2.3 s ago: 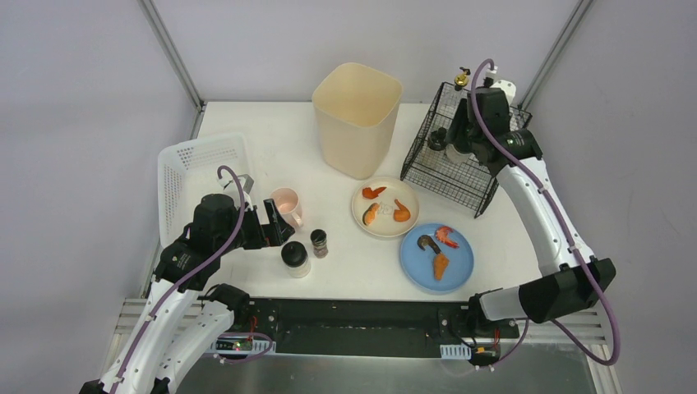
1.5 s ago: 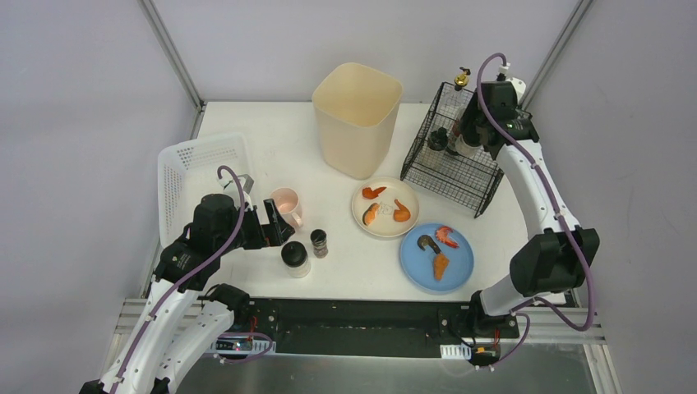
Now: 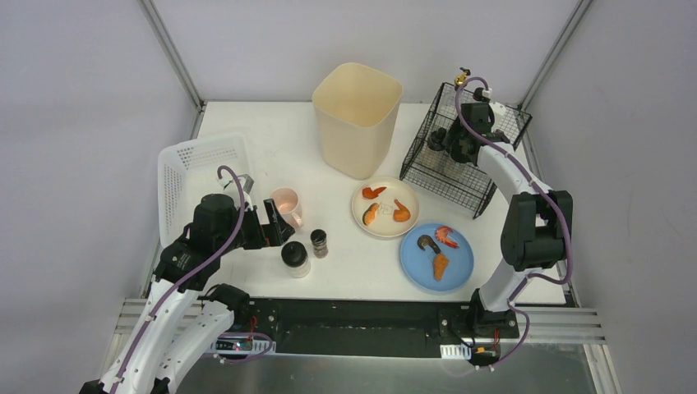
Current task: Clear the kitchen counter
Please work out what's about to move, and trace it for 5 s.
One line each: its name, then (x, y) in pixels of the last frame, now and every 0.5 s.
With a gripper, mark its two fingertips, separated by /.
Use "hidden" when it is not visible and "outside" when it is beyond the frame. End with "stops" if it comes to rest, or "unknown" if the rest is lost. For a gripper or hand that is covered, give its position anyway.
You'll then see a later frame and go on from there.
black-lidded jar of white powder: (295, 259) (295, 259) (295, 259) (295, 259) (295, 259) (295, 259) (295, 259) (295, 259) (295, 261) (304, 264) (326, 264)
robot's left gripper: (264, 230)/(293, 228) (264, 230)/(293, 228) (264, 230)/(293, 228) (257, 229)/(286, 226) (232, 231)/(263, 222) (219, 233)/(249, 221) stops
robot's right gripper: (453, 143)/(475, 154) (453, 143)/(479, 156) (424, 151)/(456, 159) (356, 208)/(386, 200) (310, 263)/(336, 244) (287, 270)/(315, 252) (278, 264)/(307, 247) (283, 265)/(311, 249) (286, 263)/(306, 251) (290, 275)/(309, 261) (331, 258)/(351, 244)

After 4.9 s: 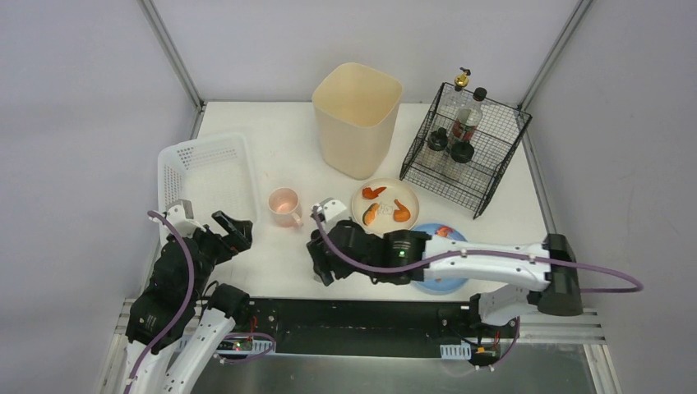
black-lidded jar of white powder: (326, 264) hidden hidden (428, 161) (427, 160) stops
robot's right gripper: (317, 267)/(337, 252) (372, 217)/(396, 211) (417, 169)/(441, 172) (426, 148)/(448, 155) (422, 147)/(443, 154) (417, 151)/(437, 159) (413, 157)/(433, 164) (411, 154)/(439, 164) (407, 154)/(438, 162) (366, 194)/(397, 190) (321, 234)/(350, 220)

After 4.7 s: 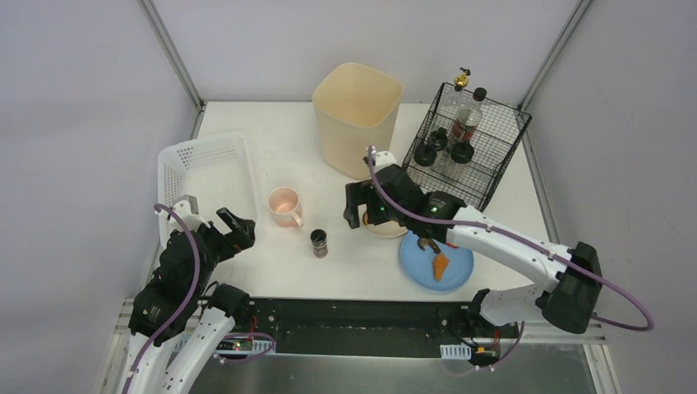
small pepper shaker: (319, 243) (319, 243) (319, 243) (319, 243) (319, 243) hidden hidden hidden hidden (447, 168) (446, 168)
robot's right gripper: (346, 214)/(376, 205) (310, 241)/(338, 225) (305, 251)/(332, 234) (309, 251)/(331, 237) (313, 247)/(325, 240) (323, 233)/(336, 226) (386, 184)/(401, 182) (447, 163)/(461, 167) (453, 162)/(466, 168) (443, 167)/(455, 172) (436, 169)/(449, 175)

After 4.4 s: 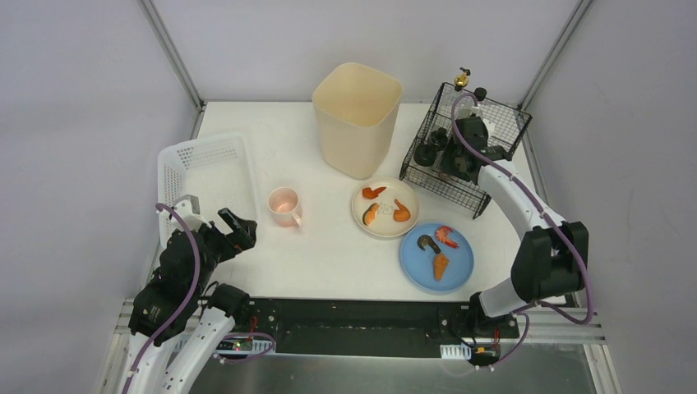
robot's right gripper: (444, 166)/(457, 171) (437, 170)/(449, 176) (431, 167)/(455, 178) (442, 157)/(469, 171) (440, 167)/(466, 183) (437, 191)/(462, 211) (463, 229)/(486, 254) (464, 248)/(480, 270) (460, 258)/(474, 275) stops

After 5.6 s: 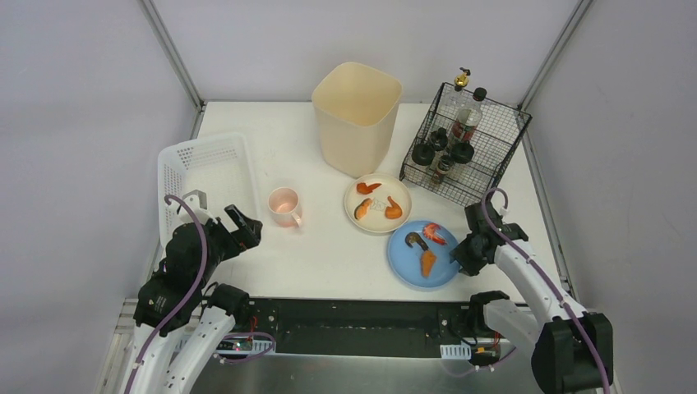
blue plate: (424, 255) (415, 255) (407, 246) (411, 239) (405, 216) (385, 162) (378, 97) (379, 68) (372, 64) (359, 67) (353, 72)
red toy shrimp: (433, 234) (427, 236) (423, 229) (425, 221) (418, 196) (396, 146) (385, 95) (384, 71) (376, 68) (364, 72) (357, 81)
dark toy shrimp: (416, 241) (408, 242) (403, 233) (404, 225) (397, 202) (375, 150) (362, 106) (361, 85) (357, 83) (349, 90) (351, 99)
toy fried drumstick: (428, 263) (418, 264) (410, 255) (412, 249) (406, 228) (388, 176) (381, 117) (380, 89) (374, 85) (365, 90) (363, 94)
cream plate: (378, 204) (373, 201) (366, 195) stops
orange toy chicken wing: (393, 209) (388, 208) (382, 200) (382, 200) hidden (382, 200) stops
robot's right gripper: (453, 262)/(460, 269) (440, 269)/(446, 274) (436, 264)/(436, 264) (444, 264)/(444, 264) (437, 241)/(437, 241) (420, 178)/(420, 178) (407, 104)/(407, 104) (412, 93)/(412, 93) (404, 85)/(404, 85) (385, 79)/(385, 79) (387, 80)/(387, 80)

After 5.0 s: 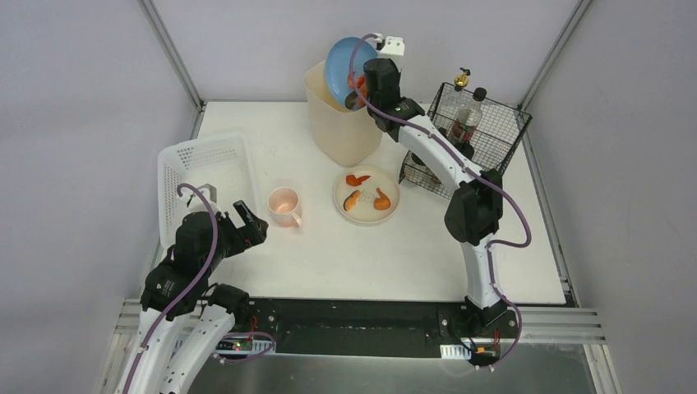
blue plate: (353, 73) (339, 52) (341, 45) (336, 48) (331, 96) (334, 154) (338, 201) (340, 207) (338, 216) (329, 231) (325, 237)
robot's left gripper: (235, 233)/(265, 222) (235, 233)/(265, 222) (235, 233)/(265, 222) (235, 233)/(265, 222) (239, 232)/(269, 223) (255, 228)/(283, 224) (275, 234)/(297, 230) (284, 237)/(301, 232) (289, 244)/(301, 241) (293, 242)/(304, 238) (297, 240)/(298, 240)
robot's right gripper: (385, 80)/(385, 80) (371, 53)/(371, 53) (376, 50)/(376, 50) (368, 56)/(368, 56) (368, 94)/(368, 94) (375, 167)/(375, 167) (378, 201)/(378, 201) (374, 208)/(374, 208) (379, 213)/(379, 213) (365, 229)/(365, 229) (363, 226)/(363, 226)

